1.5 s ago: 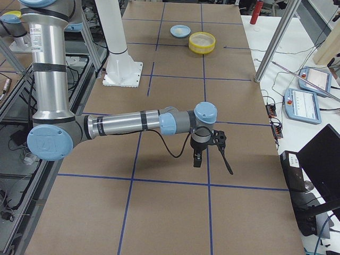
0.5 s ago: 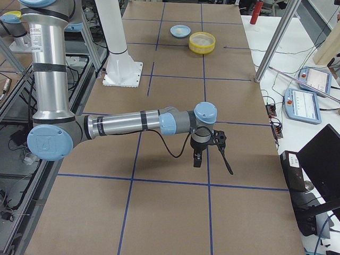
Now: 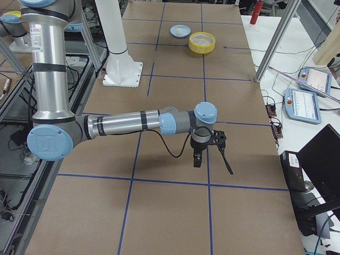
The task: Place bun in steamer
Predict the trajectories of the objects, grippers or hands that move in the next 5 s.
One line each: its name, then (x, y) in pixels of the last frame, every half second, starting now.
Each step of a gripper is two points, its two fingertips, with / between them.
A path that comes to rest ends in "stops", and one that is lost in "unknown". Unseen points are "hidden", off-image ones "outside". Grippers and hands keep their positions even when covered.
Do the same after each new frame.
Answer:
robot's left gripper: outside/(193, 4) (188, 11)/(188, 16) (182, 21)/(182, 26) (179, 27)/(180, 32) (178, 28)/(179, 33) (178, 29)/(178, 34) (178, 30)/(178, 35) (178, 31)/(177, 36) (177, 33)/(177, 36) (178, 34)/(178, 35) (177, 32)/(177, 32)

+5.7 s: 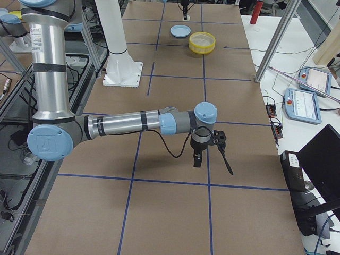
small white bun: (186, 18) (193, 24) (199, 31) (202, 35) (202, 37) (202, 40) stops
robot's left gripper: (185, 21)/(185, 22) (198, 17)/(198, 19) (200, 31)/(200, 32) (200, 39)/(200, 40) (201, 41)/(201, 42) (201, 40)/(201, 43) (202, 37)/(201, 43) (202, 28)/(201, 33) (203, 6)/(202, 11) outside outside/(186, 0)

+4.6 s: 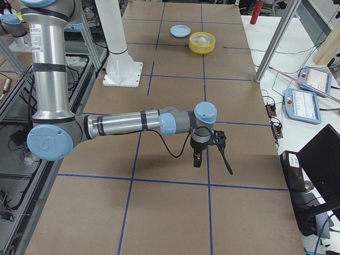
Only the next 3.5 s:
robot's left gripper: outside outside/(185, 1) stops

